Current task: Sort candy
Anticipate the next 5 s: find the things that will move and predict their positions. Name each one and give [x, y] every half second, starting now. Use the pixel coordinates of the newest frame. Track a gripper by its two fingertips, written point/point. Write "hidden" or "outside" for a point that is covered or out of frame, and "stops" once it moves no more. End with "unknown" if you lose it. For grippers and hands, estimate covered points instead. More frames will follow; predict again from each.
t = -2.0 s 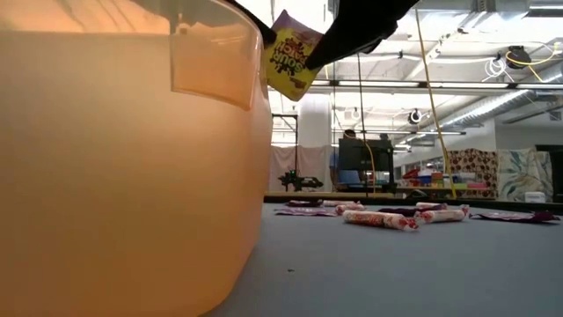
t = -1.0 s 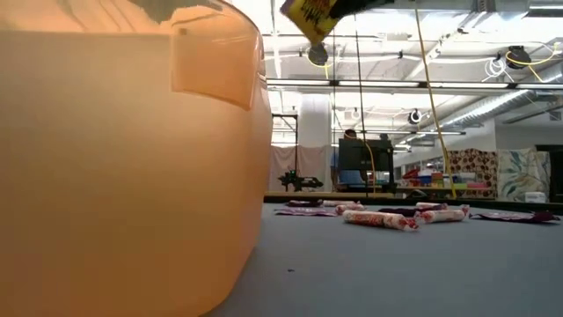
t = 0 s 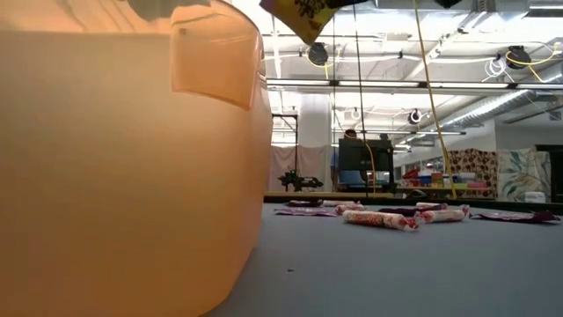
yellow Sour Patch candy packet: [304, 2] [308, 4] [302, 4] [281, 20] [260, 37] [239, 53] hidden hidden hidden hidden hidden
robot's left gripper: [212, 8]/[212, 0] [213, 8]/[212, 0] [212, 9]/outside [212, 9]/outside [212, 9]/[212, 0] [212, 9]/[212, 0] [212, 11]/[211, 2] [209, 17]/[208, 9] [226, 65]/[233, 66] [219, 132]/[223, 130] [201, 174]/[205, 175]
robot's right gripper: [328, 6]/[328, 6] [328, 7]/[328, 7] [320, 12]/[320, 12] [318, 50]/[318, 50] [288, 59]/[288, 59] [241, 101]/[241, 101] [230, 132]/[237, 134] [263, 100]/[272, 105] [312, 113]/[311, 107] [314, 134]/[312, 130] [304, 152]/[301, 150]

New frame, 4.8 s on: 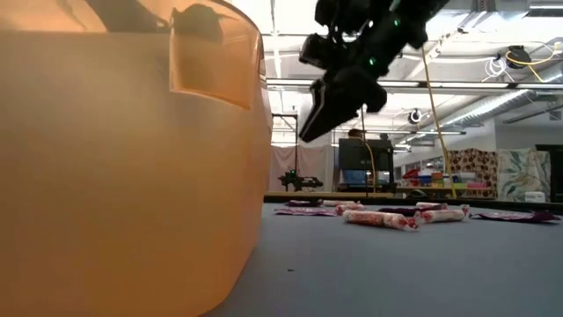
robot's left gripper: [212, 162]/[215, 162] [195, 183]/[198, 185] [190, 199]/[192, 204] [192, 200]/[192, 201] [216, 148]/[216, 148] [243, 75]/[243, 75] [212, 22]/[212, 22] outside outside outside outside
robot's right gripper: [303, 140]/[300, 138] [305, 161]/[302, 158] [305, 162]/[302, 158] [305, 161]/[302, 159] [298, 153]/[296, 151] [283, 130]/[284, 129] [316, 110]/[313, 110] [336, 47]/[329, 57] [347, 35]/[338, 49] stops

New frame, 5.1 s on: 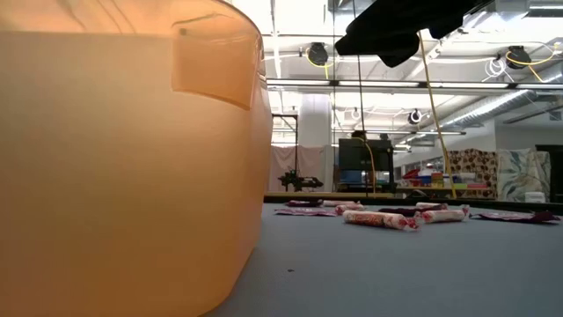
purple Skittles packet: [412, 211] [412, 211] [412, 211] [412, 211] [412, 211] [412, 211] [412, 211] [412, 211] [398, 187] [380, 158] [362, 128]
robot's left gripper: outside outside [180, 64]/[180, 64] [169, 112]/[163, 109] [198, 100]/[190, 97] [201, 94]/[193, 91] [208, 85]/[200, 81] [211, 82]/[202, 78] [213, 79]/[204, 75] [223, 67]/[215, 63] [256, 11]/[253, 3]
robot's right gripper: [348, 35]/[338, 49] [366, 65]/[356, 77] [374, 66]/[362, 78] [370, 74]/[361, 84] [359, 104]/[360, 107] [417, 172]/[412, 163] [430, 194]/[422, 182] [440, 217]/[433, 204] [431, 216]/[428, 211] [413, 197]/[413, 197] [384, 114]/[384, 114]

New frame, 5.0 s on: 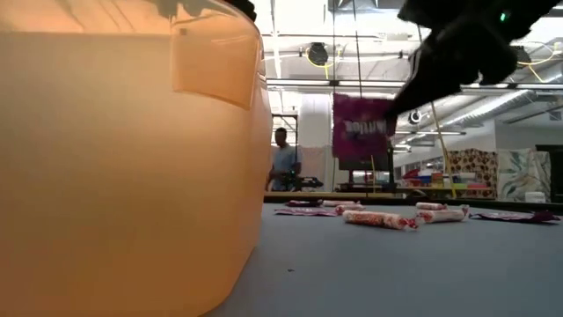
purple Skittles packet: [362, 128] [355, 70] [344, 57] [342, 56] [337, 56] [324, 57] [265, 45] [216, 1] hidden hidden hidden
robot's left gripper: [256, 11]/[253, 3] [287, 32]/[291, 24] [308, 33]/[320, 19] [327, 32]/[339, 21] [334, 29]/[335, 28] [323, 34]/[323, 34] [252, 17]/[252, 16] outside outside outside outside
robot's right gripper: [384, 114]/[384, 114] [365, 60]/[365, 60] [358, 51]/[358, 51] [356, 50]/[356, 50] [356, 49]/[356, 49] [359, 54]/[361, 55] [374, 80]/[375, 81] [379, 96]/[380, 95] [369, 80]/[369, 80] stops

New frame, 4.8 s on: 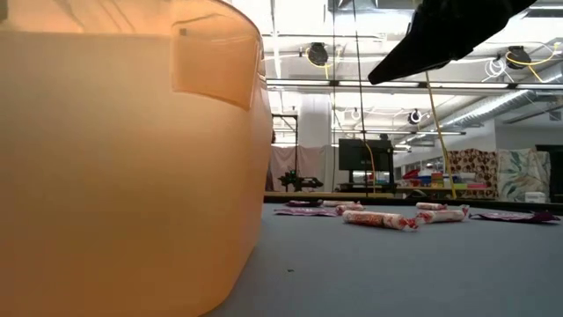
red and white Smarties roll: [350, 210] [350, 210] [350, 210] [350, 210] [350, 210] [350, 210] [350, 210] [352, 210] [354, 210] [358, 210] [362, 210]
robot's left gripper: outside outside outside outside outside [71, 8]/outside [168, 11]/[165, 1] [200, 69]/[198, 68] [211, 66]/[210, 62] [211, 66]/[211, 62] [218, 57]/[218, 51]
robot's right gripper: [370, 80]/[370, 82] [370, 79]/[370, 81] [370, 79]/[370, 81] [375, 94]/[375, 95] [379, 116]/[377, 119] [353, 155]/[351, 153] [332, 187]/[333, 185] [322, 215]/[327, 209] [327, 220]/[328, 220] [332, 193]/[332, 193] [332, 180]/[334, 180]

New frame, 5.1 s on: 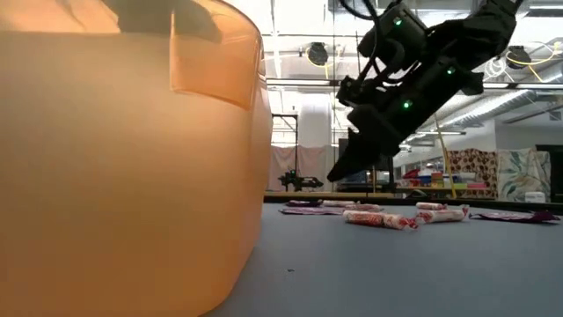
purple Skittles packet: [311, 211] [306, 209] [301, 206] [296, 203] [314, 195] [350, 192] [359, 131] [342, 55] [335, 38] [338, 30] [339, 29]
red and white Smarties roll: [380, 220] [380, 220] [380, 220] [380, 220] [380, 220] [395, 221] stops
robot's left gripper: [222, 51]/[222, 46] [223, 50]/[222, 44] [222, 52]/[220, 46] [221, 53]/[220, 47] [222, 51]/[221, 45] [224, 47]/[224, 40] [235, 53]/[237, 46] [299, 26]/[306, 18] [286, 45]/[306, 50] [291, 25]/[308, 10] [305, 39]/[315, 18]
robot's right gripper: [329, 180]/[332, 180] [327, 212]/[335, 208] [328, 219]/[329, 218] [320, 188]/[320, 188] [332, 164]/[332, 164] [374, 176]/[374, 176] [373, 102]/[373, 102] [360, 22]/[360, 22] [356, 7]/[356, 7] outside outside

